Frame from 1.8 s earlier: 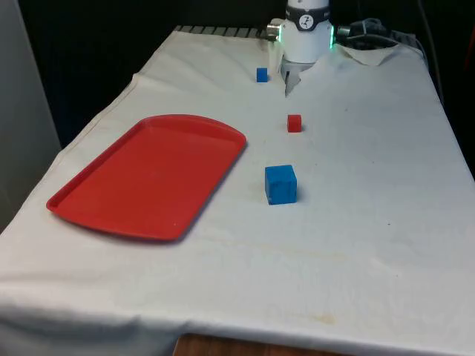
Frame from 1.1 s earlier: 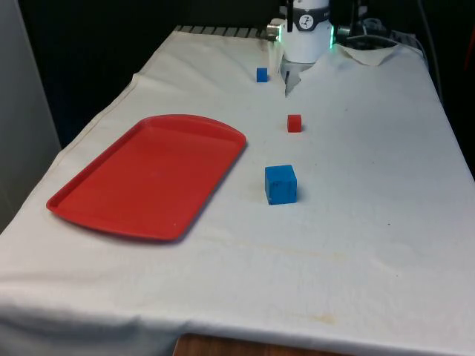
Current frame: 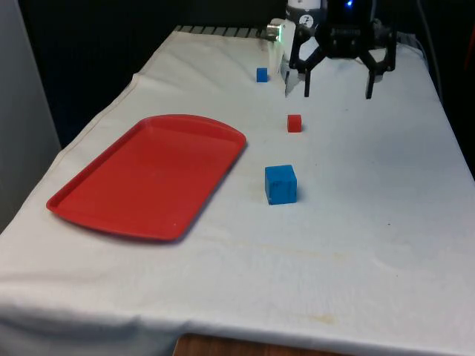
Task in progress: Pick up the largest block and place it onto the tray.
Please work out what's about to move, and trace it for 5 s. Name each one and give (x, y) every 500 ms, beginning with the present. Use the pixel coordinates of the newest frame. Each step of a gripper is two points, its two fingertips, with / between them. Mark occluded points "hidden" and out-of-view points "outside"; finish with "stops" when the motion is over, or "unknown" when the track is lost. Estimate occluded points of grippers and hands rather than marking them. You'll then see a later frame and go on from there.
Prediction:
large blue block: (281, 185) (281, 185) (281, 185) (281, 185) (281, 185) (281, 185) (281, 185) (284, 184) (285, 184) (278, 181) (264, 166)
black two-finger gripper: (307, 96)/(368, 99) (281, 109)/(341, 110) (273, 129)/(331, 129) (269, 149)/(324, 150) (263, 167)/(316, 167) (259, 177)/(311, 178) (260, 185)/(311, 185) (267, 189)/(304, 189) (269, 189)/(301, 190) (262, 185)/(294, 187) (247, 171)/(281, 173)

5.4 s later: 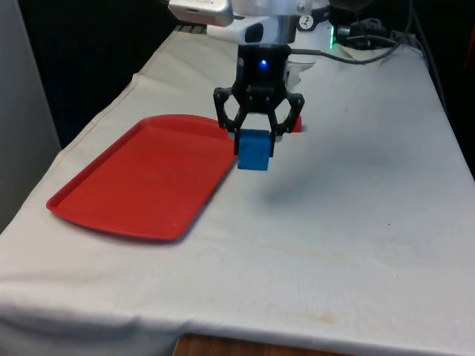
large blue block: (254, 150) (225, 145) (197, 158) (177, 158) (160, 149) (155, 158) (154, 169) stops
black two-finger gripper: (236, 154)/(271, 156) (208, 149)/(243, 152) (181, 162)/(214, 166) (161, 162)/(193, 165) (144, 153)/(176, 157) (138, 160)/(172, 164) (134, 167)/(173, 171) (127, 157)/(178, 162) (122, 142)/(175, 146) (124, 120)/(180, 125) (137, 111)/(196, 117)

